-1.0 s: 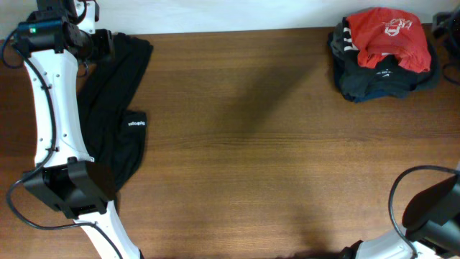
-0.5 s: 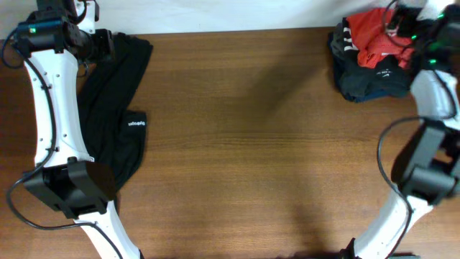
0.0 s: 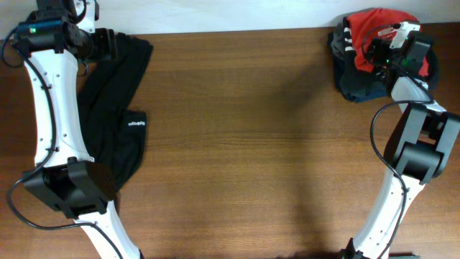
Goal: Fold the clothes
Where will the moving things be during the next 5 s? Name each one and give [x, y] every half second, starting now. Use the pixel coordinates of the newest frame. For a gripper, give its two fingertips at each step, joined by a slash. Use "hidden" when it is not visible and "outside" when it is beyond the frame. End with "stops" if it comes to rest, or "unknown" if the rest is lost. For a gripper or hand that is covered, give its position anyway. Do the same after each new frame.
robot's left gripper: [89, 52]/[116, 49] [84, 52]/[122, 49] [84, 52]/[122, 49] [84, 52]/[122, 49] [84, 52]/[122, 49] [84, 52]/[122, 49] [84, 52]/[122, 49] [84, 52]/[122, 49] [84, 52]/[122, 49] [87, 40]/[125, 37] [97, 94]/[138, 96]
robot's right gripper: [373, 42]/[403, 47] [409, 3]/[448, 10] outside [354, 18]/[397, 10] [357, 83]/[409, 69] [335, 142]/[377, 136] [324, 157]/[363, 151] [328, 156]/[365, 155] stops

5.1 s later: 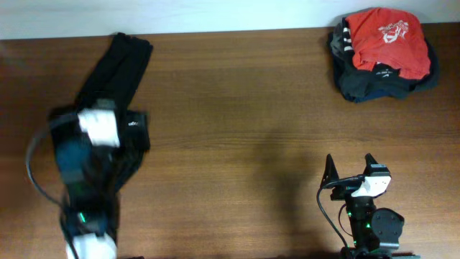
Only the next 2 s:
robot's left gripper: [103, 112]/[143, 115] [113, 154]/[153, 156] [114, 164]/[154, 165] stops

